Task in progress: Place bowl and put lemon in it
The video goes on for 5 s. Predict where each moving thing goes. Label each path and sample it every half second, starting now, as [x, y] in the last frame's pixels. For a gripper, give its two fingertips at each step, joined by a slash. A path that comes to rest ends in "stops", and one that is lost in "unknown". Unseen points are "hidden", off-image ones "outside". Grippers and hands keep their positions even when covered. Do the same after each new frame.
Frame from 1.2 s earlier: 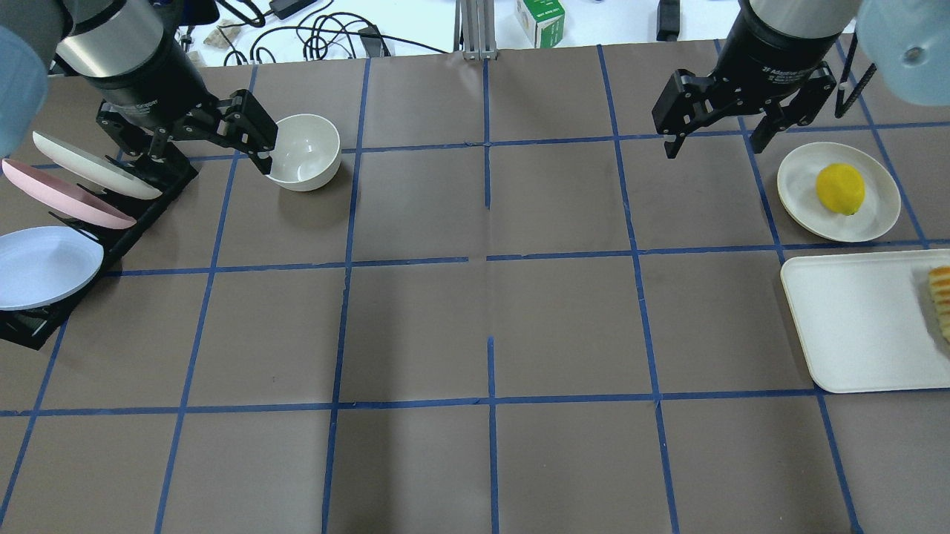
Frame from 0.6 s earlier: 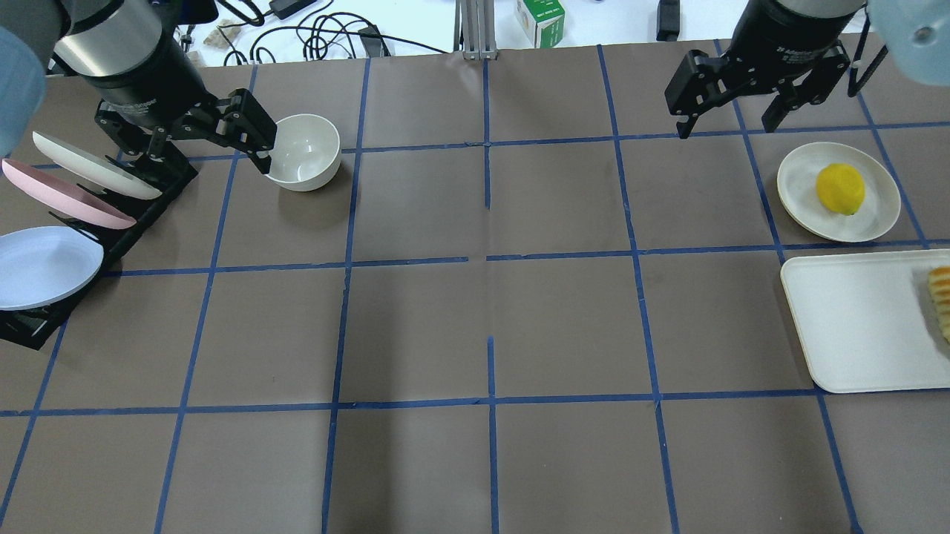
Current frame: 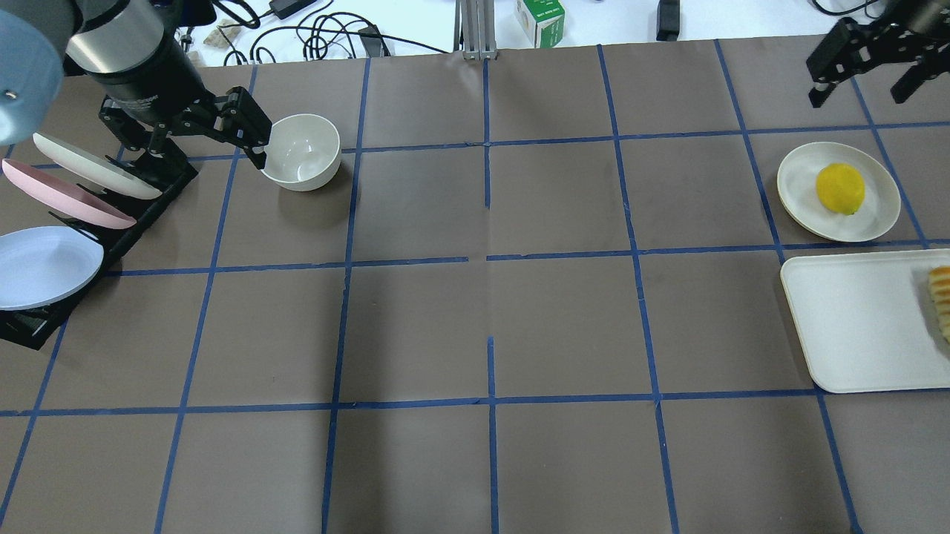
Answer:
white bowl: [300, 151] [300, 151] [300, 151] [301, 150] [303, 148] [334, 150] [425, 179] [470, 216] [476, 227] stops
yellow lemon: [840, 188] [840, 188] [840, 188] [847, 183] [860, 173] [873, 159] [849, 139] [751, 131] [663, 137] [588, 152] [517, 170]
robot's left gripper: [189, 166]/[260, 162] [203, 154]/[258, 152] [224, 155]/[272, 155] [242, 157]/[283, 157] [264, 160]/[267, 160] [292, 154]/[292, 154] [392, 192]/[392, 192] [432, 230]/[432, 230] [440, 233]/[453, 229] [393, 215]/[445, 204] [279, 183]/[342, 182]
robot's right gripper: [818, 103]/[894, 100] [867, 142]/[925, 133] [833, 181]/[881, 174] [822, 195]/[864, 188] [828, 192]/[859, 186] [849, 165]/[884, 159] [826, 143]/[865, 138] [721, 133]/[763, 131] [638, 141]/[680, 142] [562, 147]/[602, 151] [496, 169]/[533, 173]

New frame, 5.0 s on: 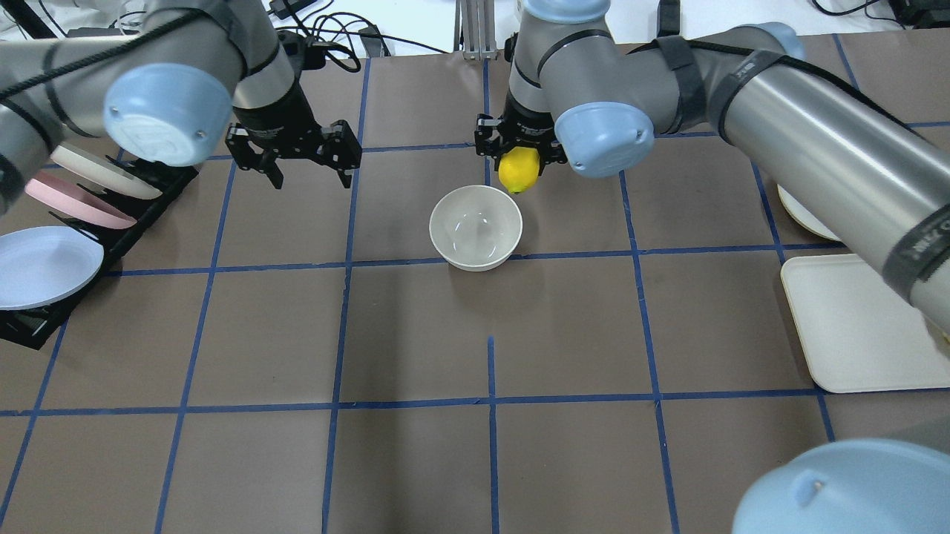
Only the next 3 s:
yellow lemon: [518, 169] [486, 203] [478, 224] stops
robot's left gripper: [282, 184]/[344, 183] [229, 175]/[300, 179] [207, 178]/[280, 178] stops
robot's right gripper: [498, 169]/[535, 173] [466, 203]/[502, 203] [462, 224]/[496, 222] [459, 228]/[494, 226] [446, 220]/[500, 215] [487, 193]/[552, 189] [603, 155]/[682, 153]

